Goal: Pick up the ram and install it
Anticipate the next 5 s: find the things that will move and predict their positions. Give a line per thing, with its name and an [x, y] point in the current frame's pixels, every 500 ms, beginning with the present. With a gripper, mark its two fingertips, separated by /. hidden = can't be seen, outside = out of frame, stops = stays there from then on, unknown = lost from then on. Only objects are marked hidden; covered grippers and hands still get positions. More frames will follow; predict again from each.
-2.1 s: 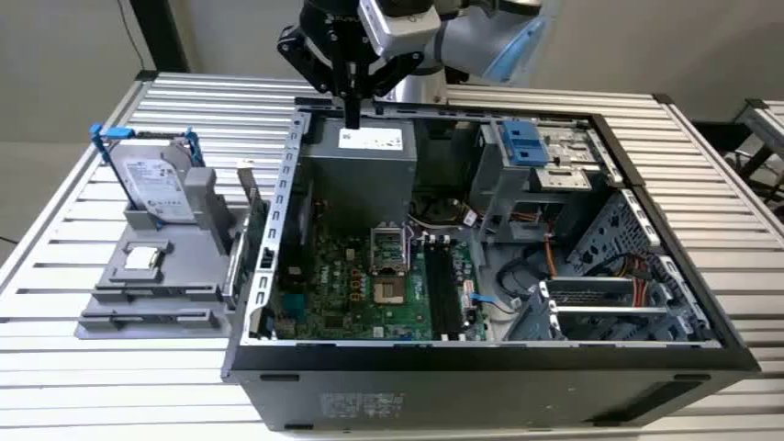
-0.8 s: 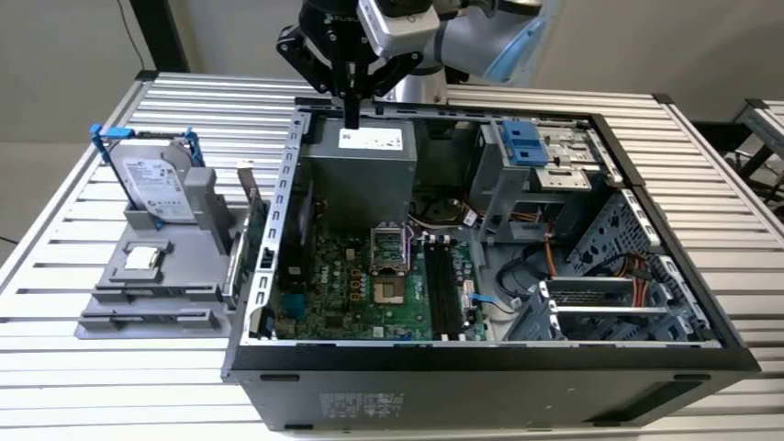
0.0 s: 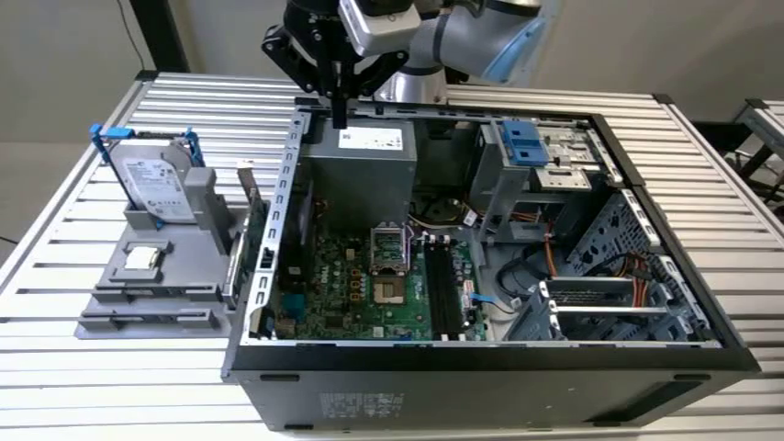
gripper: [341, 124]/[341, 124] [333, 123]/[333, 123] [327, 123]/[327, 123] [322, 123]/[322, 123] [318, 123]/[318, 123] [313, 123]/[313, 123] [313, 123]/[313, 123] [310, 123]/[310, 123] [302, 122]/[302, 122] [293, 122]/[293, 122] [283, 121]/[283, 121]

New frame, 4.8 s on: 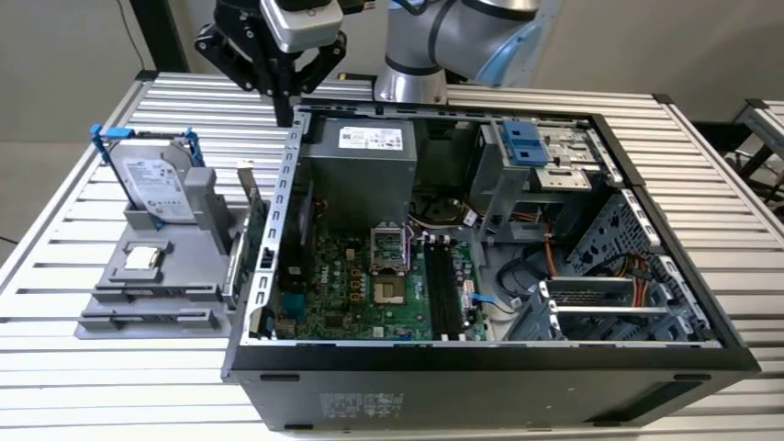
gripper: [287, 122]/[287, 122] [277, 121]/[277, 121] [267, 121]/[267, 121] [256, 121]/[256, 121] [247, 120]/[247, 120] [238, 120]/[238, 120] [229, 120]/[229, 120] [219, 119]/[219, 119] [209, 119]/[209, 119] [198, 119]/[198, 119] [187, 118]/[187, 118]

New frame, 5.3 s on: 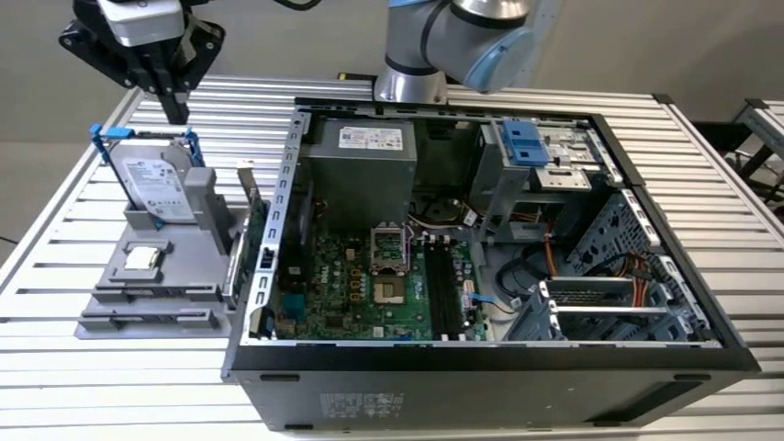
gripper: [180, 118]/[180, 118] [168, 118]/[168, 118] [155, 117]/[155, 117] [142, 117]/[142, 117] [126, 116]/[126, 116] [111, 116]/[111, 116] [100, 115]/[100, 115] [98, 116]/[98, 116] [97, 117]/[97, 117] [92, 125]/[92, 125] [85, 135]/[85, 135]

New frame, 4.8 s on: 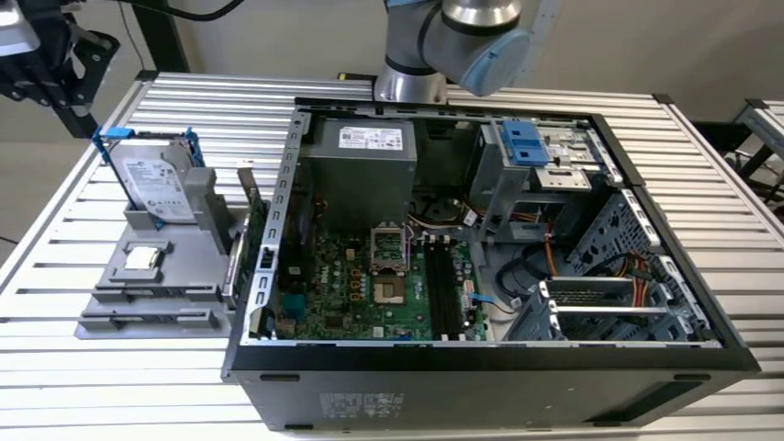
gripper: [88, 131]/[88, 131] [81, 141]/[81, 141] [75, 152]/[75, 152] [68, 164]/[68, 164] [63, 174]/[63, 174] [60, 180]/[60, 180] stops

